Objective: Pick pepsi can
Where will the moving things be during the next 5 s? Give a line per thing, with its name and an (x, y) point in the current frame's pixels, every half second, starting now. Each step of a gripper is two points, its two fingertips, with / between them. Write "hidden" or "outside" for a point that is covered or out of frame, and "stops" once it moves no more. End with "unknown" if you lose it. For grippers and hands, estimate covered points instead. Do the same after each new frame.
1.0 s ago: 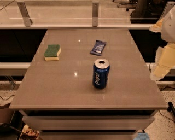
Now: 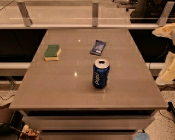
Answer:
blue pepsi can: (101, 74) (101, 74) (101, 74) (101, 74) (101, 74) (101, 74) (101, 74) (101, 74) (101, 74) (99, 70) (99, 69)
robot gripper: (153, 33)/(157, 82) (152, 38)/(157, 87) (147, 40)/(152, 86) (142, 42)/(144, 84) (136, 47)/(136, 84) (127, 50)/(127, 86) (118, 51)/(118, 87) (109, 49)/(111, 85) (100, 52)/(102, 81) (98, 55)/(98, 75) (97, 56)/(97, 73)

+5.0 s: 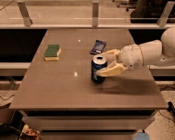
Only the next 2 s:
blue pepsi can: (99, 69) (98, 68) (94, 65) (89, 60) (84, 55)
robot gripper: (97, 56)/(97, 73) (96, 56)/(95, 72) (92, 52)/(91, 69) (87, 46)/(86, 64) (82, 40)/(80, 59)

